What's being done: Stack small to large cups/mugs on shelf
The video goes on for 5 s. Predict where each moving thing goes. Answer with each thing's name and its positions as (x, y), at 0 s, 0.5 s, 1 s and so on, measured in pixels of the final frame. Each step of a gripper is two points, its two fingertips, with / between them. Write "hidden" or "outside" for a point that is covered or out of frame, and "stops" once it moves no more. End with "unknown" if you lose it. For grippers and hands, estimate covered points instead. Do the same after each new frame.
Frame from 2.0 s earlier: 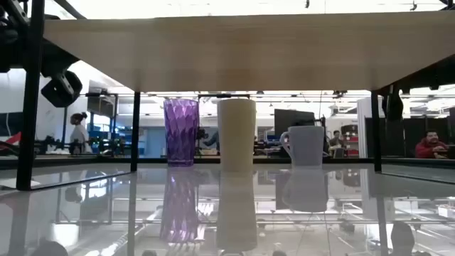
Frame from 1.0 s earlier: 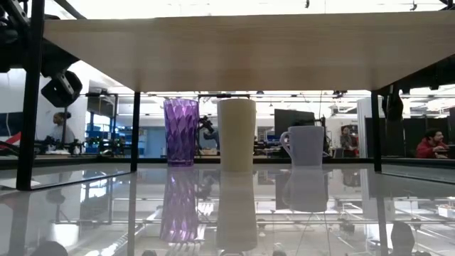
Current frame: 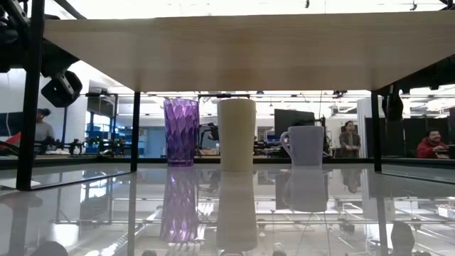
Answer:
left gripper: (117, 55)/(132, 71) (117, 55)/(132, 71) (117, 55)/(132, 71) (117, 55)/(132, 71) (118, 55)/(132, 71) (118, 55)/(132, 71) (117, 45)/(132, 61) (117, 42)/(132, 58) stops
right gripper: (345, 71)/(334, 82) (345, 71)/(334, 82) (345, 71)/(334, 82) (345, 71)/(334, 82) (345, 71)/(334, 82) (345, 71)/(334, 82) (345, 70)/(334, 81) (345, 69)/(334, 80) (345, 69)/(334, 79) (345, 68)/(334, 79) (342, 54)/(332, 65)

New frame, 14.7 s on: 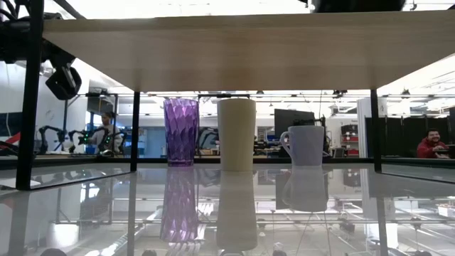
left gripper: (117, 45)/(132, 60) (119, 38)/(135, 52) (120, 31)/(138, 44) (151, 28)/(171, 38) (202, 30)/(226, 36) (245, 32)/(270, 36) (270, 34)/(295, 36) (274, 34)/(299, 36) (276, 34)/(301, 36) (274, 34)/(299, 36) (270, 34)/(295, 36)

